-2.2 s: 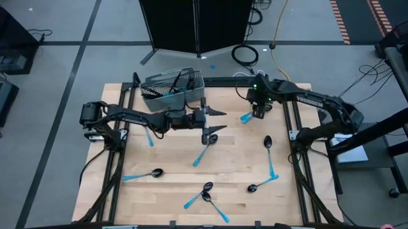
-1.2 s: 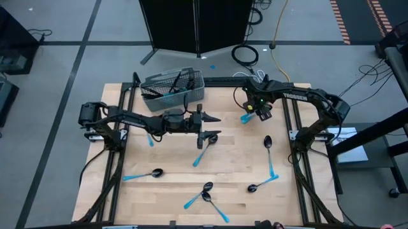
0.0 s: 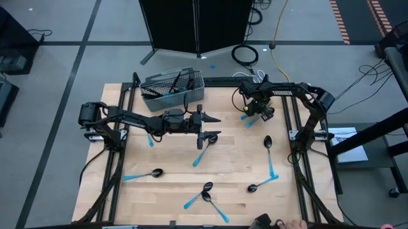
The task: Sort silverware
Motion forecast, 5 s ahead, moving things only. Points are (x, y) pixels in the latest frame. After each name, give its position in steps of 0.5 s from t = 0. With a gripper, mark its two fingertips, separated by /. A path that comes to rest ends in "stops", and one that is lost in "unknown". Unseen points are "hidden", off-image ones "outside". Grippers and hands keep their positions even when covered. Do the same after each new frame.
blue-handled fork: (254, 110) (248, 111) (241, 112) (235, 116) (227, 131) (219, 146) (218, 145) (217, 144) (216, 142) (215, 141) (213, 129)
robot's left gripper: (221, 121)/(221, 132) (212, 123)/(213, 131) (211, 127)/(213, 135) (214, 127)/(215, 135) (217, 121)/(218, 128) (216, 124)/(217, 130) (216, 122)/(218, 128) (220, 121)/(222, 128) (220, 122)/(222, 126) (222, 123)/(222, 123) (219, 110)/(219, 110)
robot's right gripper: (258, 110)/(258, 110) (255, 94)/(255, 94) (243, 98)/(243, 98) (236, 114)/(236, 114) (227, 132)/(227, 132) (218, 142)/(218, 142) (217, 141)/(217, 141) (216, 139)/(216, 139) (216, 140)/(216, 140) (216, 140)/(215, 140) (240, 137)/(238, 130)

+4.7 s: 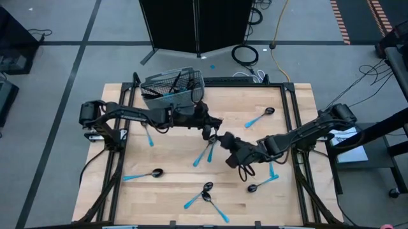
blue-handled fork: (214, 140) (212, 121) (194, 105) (179, 100) (171, 92) (170, 89) (172, 89) stops
robot's left gripper: (222, 121)/(222, 121) (217, 100)/(217, 100) (196, 83)/(196, 83) (177, 79)/(177, 79) (163, 76)/(163, 76) (170, 62)/(170, 62) (178, 64)/(178, 64) (179, 65)/(180, 67) (173, 62)/(177, 65) (190, 103)/(191, 108) (203, 157)/(203, 163)
robot's right gripper: (219, 139)/(217, 138) (249, 144)/(249, 136) (242, 158)/(242, 150) (239, 158)/(239, 151) (238, 157)/(238, 149) (232, 154)/(232, 147) (232, 150)/(231, 143) (232, 149)/(231, 142) (232, 149)/(231, 142) (228, 150)/(228, 142) (240, 173)/(239, 166)

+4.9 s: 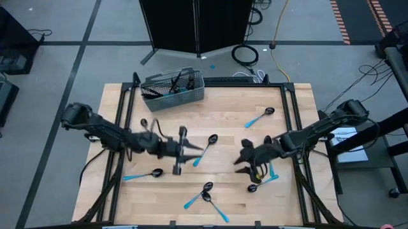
blue-handled spoon: (269, 155) (269, 155) (270, 155) (270, 155) (263, 152) (251, 147) (242, 145) (234, 143) (227, 139) (225, 137) (225, 133)
robot's left gripper: (203, 149)/(202, 155) (200, 153)/(200, 158) (201, 155)/(201, 161) (202, 155)/(201, 161) (202, 155)/(201, 161) (203, 138)/(204, 142) (219, 139)/(221, 142) (224, 139)/(226, 143) (223, 131)/(227, 137) (224, 129)/(227, 135) (226, 129)/(226, 129)
robot's right gripper: (235, 172)/(233, 164) (262, 165)/(265, 159) (268, 158)/(273, 154) (267, 157)/(272, 154) (269, 155)/(269, 155) (250, 148)/(250, 148) (232, 145)/(232, 145) (228, 142)/(228, 142) (225, 140)/(225, 140) (224, 137)/(224, 137) (223, 133)/(224, 131)

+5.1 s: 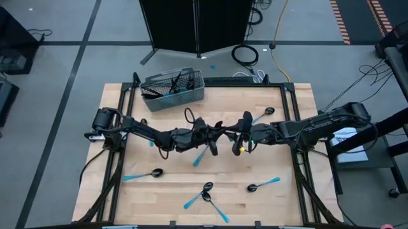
blue-handled spoon: (225, 132) (211, 107) (198, 81) (193, 73) (192, 70) (193, 69) (192, 70) (192, 74) (193, 80) stops
robot's left gripper: (226, 128)/(226, 128) (216, 102)/(216, 102) (201, 73)/(201, 73) (196, 67)/(196, 67) (197, 60)/(197, 60) (196, 63)/(196, 63) (197, 68)/(197, 68) (196, 67)/(197, 68) (193, 66)/(196, 68) (192, 66)/(194, 69) (191, 95)/(193, 99)
robot's right gripper: (223, 132)/(224, 129) (233, 128)/(237, 119) (240, 121)/(244, 113) (244, 111)/(249, 104) (246, 105)/(251, 99) (246, 105)/(252, 98) (246, 105)/(252, 98) (246, 105)/(252, 98) (246, 105)/(252, 98) (248, 108)/(254, 102) (251, 106)/(258, 103)

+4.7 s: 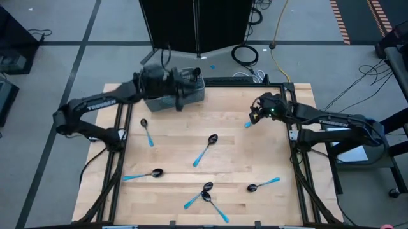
blue-handled spoon: (260, 117) (260, 117) (260, 117) (260, 117) (258, 119) (254, 121) (240, 125) (233, 134) (232, 144) (229, 146) (227, 149)
robot's left gripper: (197, 85)/(197, 89) (192, 100)/(192, 104) (195, 107)/(196, 112) (196, 114)/(195, 119) (196, 123)/(195, 128) (210, 126)/(209, 130) (224, 137)/(223, 141) (223, 142)/(221, 147) (222, 136)/(220, 141) (227, 137)/(226, 142) (223, 145)/(221, 150)
robot's right gripper: (250, 107)/(257, 103) (252, 108)/(260, 107) (256, 114)/(263, 115) (259, 114)/(267, 116) (261, 116)/(263, 116) (251, 113)/(251, 113) (234, 116)/(234, 116) (229, 133)/(229, 133) (231, 144)/(231, 144) (224, 149)/(224, 149) (223, 148)/(223, 148)

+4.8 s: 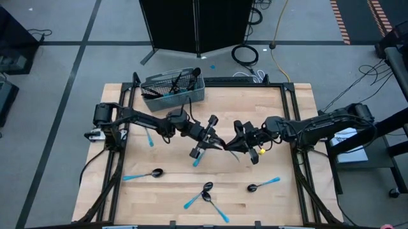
blue-handled spoon: (227, 148) (226, 151) (225, 154) (224, 155) (222, 153) (221, 152) (221, 151) (219, 143) (206, 110) (193, 77) (190, 73)
robot's left gripper: (224, 145)/(222, 149) (224, 143)/(221, 147) (223, 145)/(220, 149) (221, 147)/(218, 151) (221, 145)/(218, 150) (219, 147)/(216, 151) (219, 148)/(219, 148) (219, 146)/(219, 146) (212, 112)/(212, 112) (194, 64)/(194, 64) (198, 63)/(198, 63)
robot's right gripper: (224, 148)/(224, 148) (223, 149)/(223, 149) (225, 152)/(225, 152) (222, 156)/(222, 156) (220, 155)/(220, 155) (219, 151)/(219, 151) (218, 150)/(218, 150) (219, 148)/(217, 144) (227, 134)/(228, 126) (228, 129)/(232, 120) (228, 126)/(232, 118)

